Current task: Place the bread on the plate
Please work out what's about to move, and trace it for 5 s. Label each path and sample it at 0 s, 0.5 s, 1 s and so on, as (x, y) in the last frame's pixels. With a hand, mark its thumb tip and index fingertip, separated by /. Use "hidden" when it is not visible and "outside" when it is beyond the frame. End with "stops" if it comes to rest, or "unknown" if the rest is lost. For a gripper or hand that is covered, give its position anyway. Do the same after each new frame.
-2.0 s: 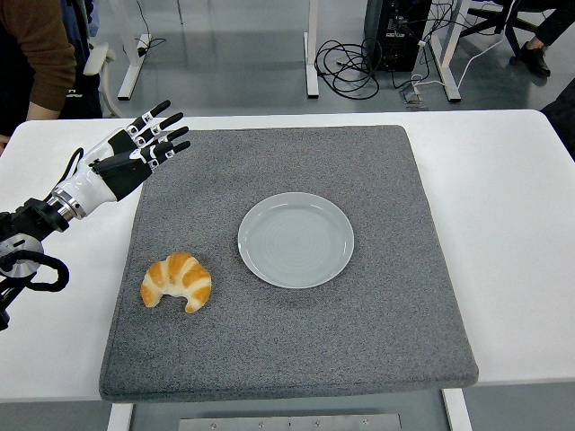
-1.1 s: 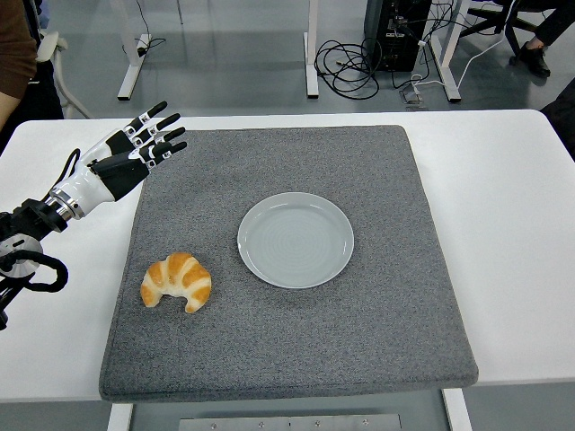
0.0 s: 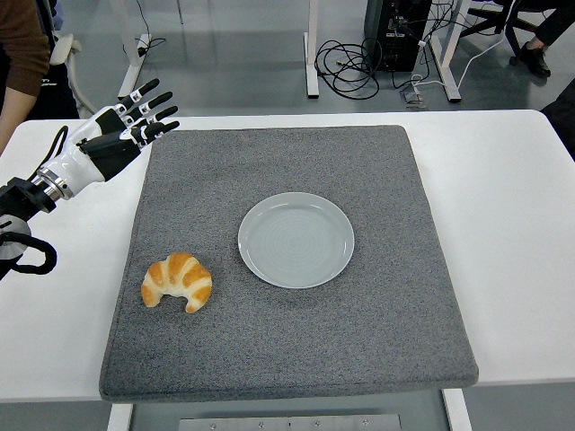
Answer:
golden croissant: (177, 280) (177, 280) (177, 280) (177, 280) (177, 280) (177, 280) (177, 280) (177, 280) (176, 280) (173, 268) (155, 220)
white and black robot hand: (164, 127)/(158, 81) (182, 135)/(189, 55) (188, 195)/(224, 95) (163, 251)/(218, 168) (175, 282)/(226, 204) (183, 303)/(226, 229) (175, 305)/(216, 231) (179, 302)/(214, 237) (180, 298)/(209, 260) (179, 285)/(205, 257) (162, 237)/(188, 210)

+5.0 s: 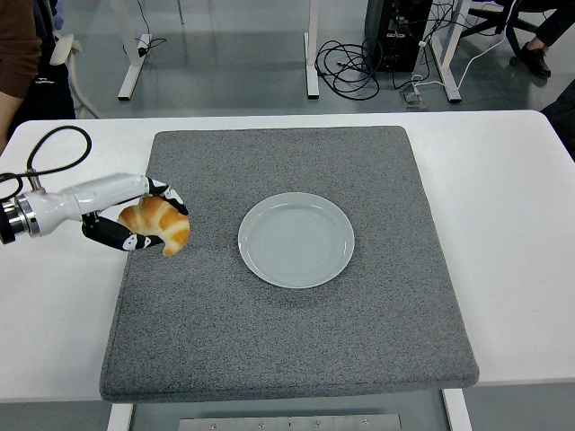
golden croissant: (155, 224) (158, 137) (236, 154) (297, 185) (314, 222) (309, 230) (297, 231) (290, 233) (287, 229) (289, 221) (292, 224)
white and black robot hand: (162, 241)/(188, 214) (166, 157)/(196, 129) (242, 170)/(270, 147) (302, 200)/(328, 178) (317, 236)/(345, 217) (313, 243)/(339, 224) (302, 244)/(327, 225) (295, 246)/(320, 226) (293, 242)/(317, 222) (296, 235)/(322, 202) (294, 239)/(324, 196)

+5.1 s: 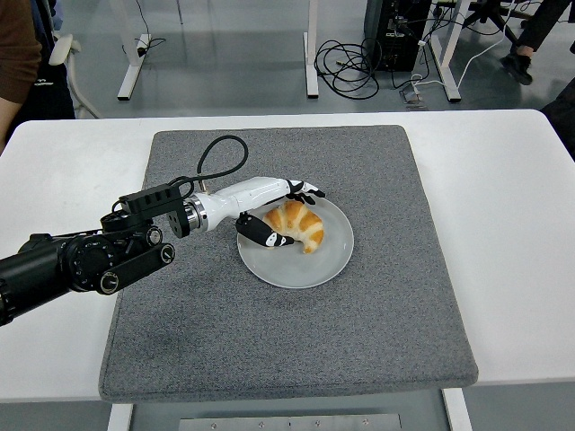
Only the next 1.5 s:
white and black robot hand: (294, 241)/(324, 196) (290, 226)/(319, 173) (288, 183)/(297, 101) (247, 97)/(232, 27)

